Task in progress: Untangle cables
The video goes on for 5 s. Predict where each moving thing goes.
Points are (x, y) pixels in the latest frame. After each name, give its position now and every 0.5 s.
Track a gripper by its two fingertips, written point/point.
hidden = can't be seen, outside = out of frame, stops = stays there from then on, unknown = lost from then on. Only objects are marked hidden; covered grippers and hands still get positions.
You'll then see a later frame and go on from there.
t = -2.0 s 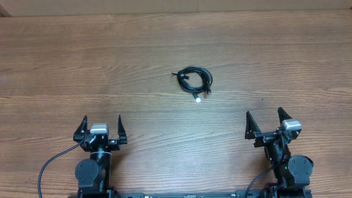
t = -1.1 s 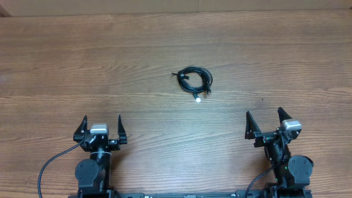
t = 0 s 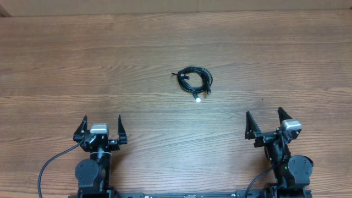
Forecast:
tangled black cable bundle: (195, 81) (195, 81) (195, 81) (195, 81) (195, 81) (195, 81) (195, 81) (195, 81) (197, 80) (217, 43) (224, 60)
robot's left gripper: (88, 117)/(118, 116) (88, 117)/(118, 116) (94, 116)/(124, 117) (98, 97)/(130, 100) (140, 74)/(170, 82) (137, 71)/(170, 74) (121, 77)/(157, 80) (117, 80)/(154, 83) (112, 79)/(150, 82) (113, 62)/(150, 64) (197, 44)/(214, 64)
robot's right gripper: (249, 112)/(278, 108) (247, 113)/(275, 108) (243, 115)/(265, 109) (240, 112)/(262, 108) (223, 89)/(249, 89) (206, 72)/(232, 73) (204, 68)/(226, 69) (207, 79)/(220, 79) (215, 81)/(215, 81) (231, 46)/(231, 46) (239, 57)/(239, 57)

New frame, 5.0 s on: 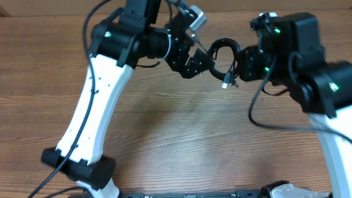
tangled black cable bundle: (224, 60) (232, 68) (212, 61) (122, 67) (151, 57) (178, 52) (205, 46) (232, 39) (276, 39) (316, 54) (326, 48)
robot's left gripper: (197, 44)/(214, 64) (220, 57)/(221, 60) (185, 53)/(185, 53) (98, 72)/(98, 72) (128, 56)/(128, 56) (160, 61)/(160, 61) (159, 72)/(159, 72) (152, 98)/(152, 98) (138, 97)/(138, 97) (16, 86)/(16, 86) (71, 48)/(93, 44)
robot's right gripper: (239, 57)/(239, 57) (244, 73)/(244, 73) (239, 65)/(239, 65) (260, 46)/(260, 46) (189, 67)/(209, 45) (191, 48)/(191, 48) (211, 32)/(211, 32) (259, 22)/(259, 22) (309, 19)/(309, 19) (330, 26)/(330, 26) (260, 18)/(287, 23)

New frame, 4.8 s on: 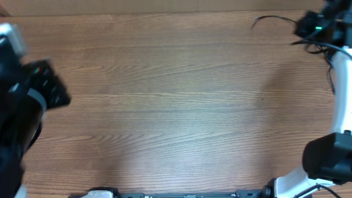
robot's left gripper: (48, 64)/(49, 63) (82, 46)/(106, 42) (92, 53)/(116, 50) (108, 56)/(133, 55) (116, 58)/(144, 58) (116, 58)/(146, 59) (115, 57)/(148, 59) (114, 57)/(149, 59) (113, 56)/(148, 60) (110, 55)/(146, 58) (112, 54)/(147, 57)
robot's right gripper: (297, 23)/(298, 23) (316, 6)/(343, 22) (333, 12)/(351, 31) outside (346, 59)/(347, 66) (289, 44)/(289, 44) (275, 32)/(294, 43) (324, 15)/(346, 31) outside outside outside

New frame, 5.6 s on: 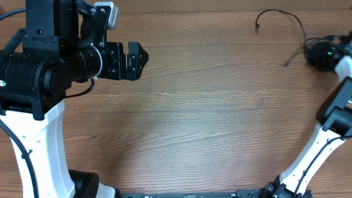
tangled black cable bundle: (316, 47) (248, 51) (191, 60) (169, 66) (169, 66) (169, 66) (169, 66) (169, 66) (169, 67) (178, 73) (158, 43)
robot's left gripper: (112, 54)/(147, 57) (111, 53)/(146, 57) (101, 52)/(139, 55) (101, 52)/(138, 55) (103, 37)/(140, 41) (142, 47)/(164, 54) (167, 49)/(184, 57) (172, 49)/(188, 60) (171, 48)/(184, 57) (173, 54)/(173, 54) (152, 9)/(152, 9)
robot's right gripper: (312, 53)/(312, 53) (232, 49)/(232, 49) (180, 67)/(180, 67) (165, 54)/(183, 52) (183, 49)/(205, 44) (245, 6)/(273, 6) (250, 17)/(278, 19) (250, 21)/(278, 23) (250, 21)/(278, 23) (250, 19)/(278, 22) (249, 16)/(258, 17)

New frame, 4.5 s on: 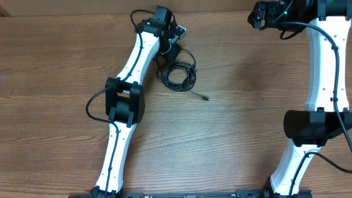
tangled black cable bundle: (178, 73) (158, 43) (174, 39) (168, 35) (161, 30) (163, 26) (179, 20) (192, 22) (218, 15) (201, 32) (187, 40)
robot's left gripper: (173, 54)/(173, 54) (152, 9)/(152, 9) outside outside outside outside outside outside outside outside outside
robot's right gripper: (250, 19)/(278, 22) (249, 16)/(258, 17) (209, 15)/(216, 13) (173, 26)/(195, 15) (169, 14)/(174, 10) (161, 17)/(173, 10) (192, 8)/(195, 7) (229, 7)/(229, 7) (308, 12)/(308, 12) (341, 14)/(341, 14) outside

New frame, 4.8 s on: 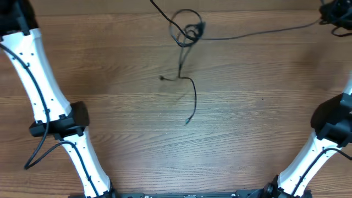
tangled black cable bundle: (190, 38) (182, 42) (205, 74) (222, 93) (221, 93) (217, 92) (205, 72) (220, 46) (230, 53) stops
robot's left gripper: outside outside outside outside (40, 0)/(40, 0) (43, 6)/(43, 6) (56, 8)/(56, 8) (149, 10)/(158, 15) (202, 25)/(208, 44) (217, 28)/(226, 50) (213, 17)/(224, 41)
robot's right gripper: (324, 7)/(324, 7) outside outside (350, 3)/outside (266, 37)/(280, 54) (259, 86)/(259, 87) (227, 29)/(227, 29) outside outside outside outside

